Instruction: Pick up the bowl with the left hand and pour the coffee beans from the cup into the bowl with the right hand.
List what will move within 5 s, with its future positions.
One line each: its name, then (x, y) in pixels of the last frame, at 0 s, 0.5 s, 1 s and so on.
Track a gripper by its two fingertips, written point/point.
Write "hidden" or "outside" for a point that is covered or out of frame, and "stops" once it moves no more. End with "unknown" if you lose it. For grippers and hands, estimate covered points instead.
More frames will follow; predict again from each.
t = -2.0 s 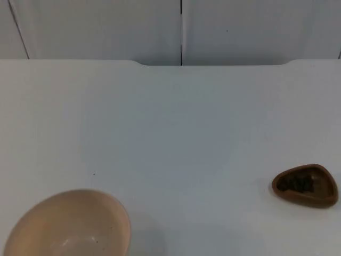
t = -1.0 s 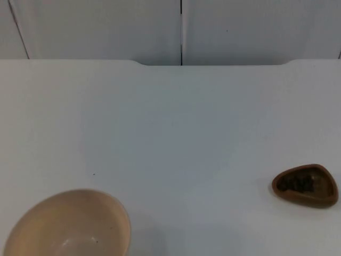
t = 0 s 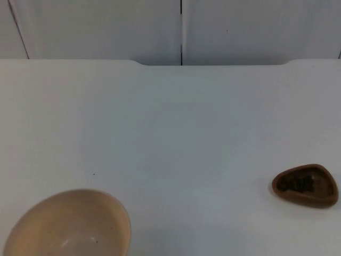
beige bowl: (67, 238) (67, 238) (67, 238) (67, 238) (67, 238) (67, 238) (67, 238) (67, 238) (67, 238) (67, 238) (47, 240)
robot's left gripper: outside outside outside outside/(39, 216) outside/(49, 214) outside/(41, 219) outside/(45, 232) outside/(13, 241) outside/(16, 254) outside outside

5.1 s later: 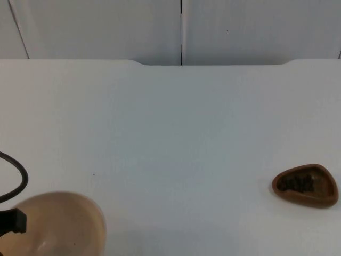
beige bowl: (42, 241) (45, 239) (58, 208) (73, 171) (108, 151) (177, 162) (191, 169) (191, 165) (196, 161) (192, 162) (192, 161)
robot's left gripper: outside outside (4, 235)/(5, 235) (24, 190)/(25, 190) (62, 157)/(63, 157) (130, 159)/(131, 159) (149, 155)/(149, 155) (149, 149)/(149, 149) (156, 146)/(157, 146) (151, 152)/(152, 152) (149, 153)/(150, 153)

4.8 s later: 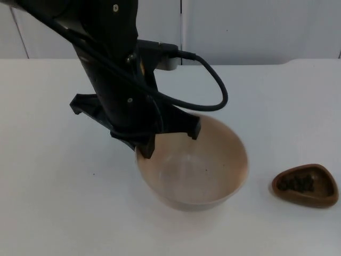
robot's right gripper: outside outside outside outside (334, 116)/outside (320, 128)/outside (324, 148)/outside (318, 167)/outside (311, 189)/outside (314, 191)/outside (320, 191)/(335, 190)

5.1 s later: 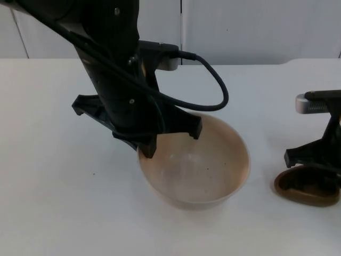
beige bowl: (194, 161) (194, 161) (195, 161) (200, 164) (213, 172) (223, 179) stops
brown triangular wooden cup: (308, 186) (310, 183) (329, 123) (336, 85) (322, 79) (311, 74) (308, 72) (304, 69) (294, 70) (280, 62) (282, 57)
coffee beans: (296, 183) (296, 182) (316, 126) (322, 91) (305, 88) (291, 86) (289, 86) (287, 86) (278, 90) (264, 85) (264, 82)
robot's left gripper: (151, 153)/(152, 153) (151, 153)/(152, 153) (151, 153)/(152, 153) (154, 154)/(154, 154) (158, 156)/(159, 156) (177, 168)/(178, 168) stops
robot's right gripper: (323, 190)/(332, 190) (326, 184)/(334, 183) outside outside outside (329, 69)/(338, 66) (318, 54)/(327, 47) (319, 39)/(327, 31) (295, 55)/(302, 47) (279, 34)/(285, 24) (279, 32)/(284, 21)

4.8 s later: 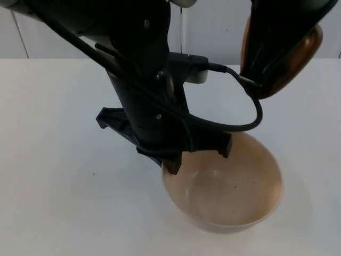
beige bowl: (222, 180) (220, 181) (217, 177) (216, 175) (216, 174) (222, 177) (225, 176) (219, 173) (213, 170) (206, 167) (173, 146)
brown triangular wooden cup: (280, 54) (284, 61) (282, 64) (280, 67) (279, 68) (275, 80) (288, 87) (300, 83) (311, 76) (323, 70) (320, 117)
coffee beans: (264, 78) (265, 88) (221, 173) (211, 206) (215, 204) (217, 204) (219, 206) (213, 203) (206, 200) (199, 196) (172, 173)
robot's left gripper: (177, 168)/(178, 168) (176, 169)/(176, 169) (175, 168)/(176, 168) (173, 166)/(174, 166) (173, 166)/(174, 166) (174, 165)/(174, 165) (179, 166)/(180, 167) (179, 166)/(180, 166) (179, 166)/(180, 166) (172, 164)/(172, 164) (125, 133)/(125, 133)
robot's right gripper: (279, 30)/(284, 20) (280, 38)/(285, 27) (278, 42)/(282, 31) (274, 45)/(277, 34) (274, 47)/(277, 36) (278, 69)/(283, 60) (298, 68)/(305, 60) (323, 60)/(331, 54) (324, 68)/(332, 64) (338, 64)/outside (336, 114)/outside

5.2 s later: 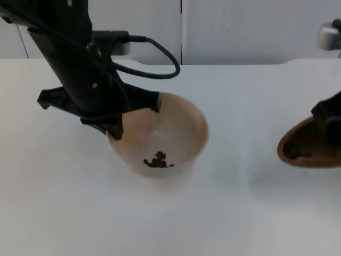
beige bowl: (158, 135) (161, 153) (160, 153) (158, 154) (156, 155) stops
brown triangular wooden cup: (317, 142) (302, 180) (296, 196) stops
coffee beans: (159, 162) (162, 177) stops
robot's left gripper: (118, 134)/(119, 134) (123, 153)/(123, 153) (122, 153)/(123, 153) (120, 151)/(121, 151) (102, 151)/(139, 153) (98, 129)/(138, 132) (95, 93)/(138, 95) outside outside outside outside
robot's right gripper: (332, 139)/(340, 138) (316, 177)/(323, 176) (309, 194)/(316, 193) (309, 194)/(316, 193) (295, 196)/(327, 191) (294, 195)/(327, 190) (294, 195)/(327, 190) (294, 195)/(327, 190) (299, 164)/(333, 160) (338, 109)/outside outside

